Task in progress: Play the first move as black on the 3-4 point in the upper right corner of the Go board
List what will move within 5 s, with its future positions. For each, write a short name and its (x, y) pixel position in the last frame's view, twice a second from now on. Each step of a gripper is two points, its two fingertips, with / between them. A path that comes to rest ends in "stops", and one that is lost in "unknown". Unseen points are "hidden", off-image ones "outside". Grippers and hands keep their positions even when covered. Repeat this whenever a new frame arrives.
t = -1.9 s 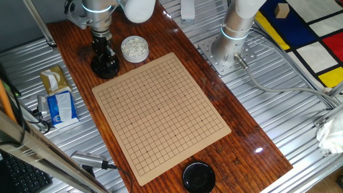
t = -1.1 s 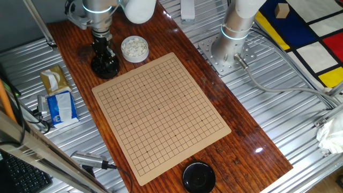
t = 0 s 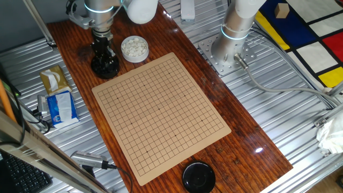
gripper: (106, 66)/(103, 64) (106, 66)/(103, 64) (107, 67)/(104, 65) (107, 67)/(104, 65) (107, 66)/(104, 64) (107, 66)/(105, 65) (107, 66)/(105, 65) (107, 66)/(105, 65) (107, 66)/(105, 65) (104, 61)/(104, 61) (102, 58)/(101, 58)

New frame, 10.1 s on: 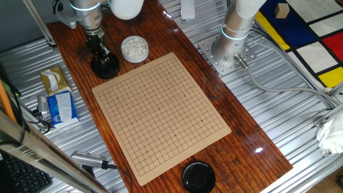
gripper: (103, 62)/(100, 60) (103, 64)/(100, 62) (104, 66)/(101, 64) (104, 67)/(101, 65) stops

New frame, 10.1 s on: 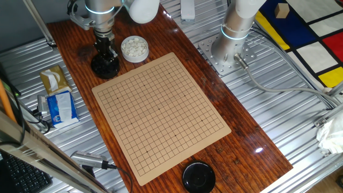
gripper: (107, 63)/(107, 63) (108, 64)/(107, 63) (109, 64)/(106, 62) (109, 64)/(106, 62) (107, 64)/(104, 62) (103, 62)/(100, 60) (101, 63)/(98, 61) (101, 64)/(98, 62) (101, 65)/(98, 63) stops

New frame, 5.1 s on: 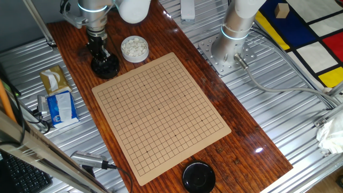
black Go stone: (106, 64) (106, 64) (105, 63) (105, 62) (105, 60) (105, 58) (103, 57) (104, 59) (104, 64) (103, 71) (105, 74)
gripper: (100, 64)/(100, 64) (100, 63)/(99, 63) (101, 62)/(100, 62) (102, 62)/(102, 61) (103, 61)/(103, 60) (103, 59)/(103, 58) (103, 57)/(102, 56) (102, 58)/(102, 58) (103, 64)/(102, 64) (102, 70)/(101, 70) (105, 74)/(104, 74)

